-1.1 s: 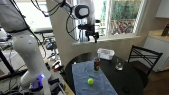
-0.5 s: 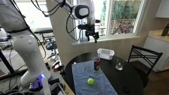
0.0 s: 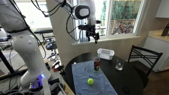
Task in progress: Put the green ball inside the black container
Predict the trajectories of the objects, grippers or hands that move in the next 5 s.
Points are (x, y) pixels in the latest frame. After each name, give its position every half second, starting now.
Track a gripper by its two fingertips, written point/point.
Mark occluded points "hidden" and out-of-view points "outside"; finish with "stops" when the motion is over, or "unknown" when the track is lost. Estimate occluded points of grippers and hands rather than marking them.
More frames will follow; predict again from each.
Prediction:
green tennis ball: (91, 82) (91, 82) (91, 82) (91, 82) (91, 82) (91, 82) (91, 82) (91, 82) (91, 81) (91, 80) (92, 76)
gripper: (96, 43)/(90, 41) (97, 53)/(92, 49) (98, 62)/(93, 58) (98, 65)/(93, 60) (98, 65)/(93, 60) (97, 70)/(92, 65) (94, 76)/(90, 71) (94, 80)/(90, 75) (93, 83)/(89, 78) (93, 83)/(90, 80) (94, 78)/(91, 75)

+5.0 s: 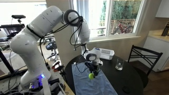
green tennis ball: (92, 76) (91, 68) (93, 61) (95, 57) (97, 57) (97, 58) (97, 58) (98, 58) (97, 60) stops
gripper: (94, 78)/(91, 75) (94, 70)/(90, 67) (96, 61)/(93, 59) (98, 57)/(94, 54) (100, 58)/(97, 56) (101, 59)/(97, 57) (101, 58)/(98, 56) (101, 58)/(97, 55) (101, 59)/(96, 55) (100, 61)/(96, 57) (100, 61)/(96, 56)

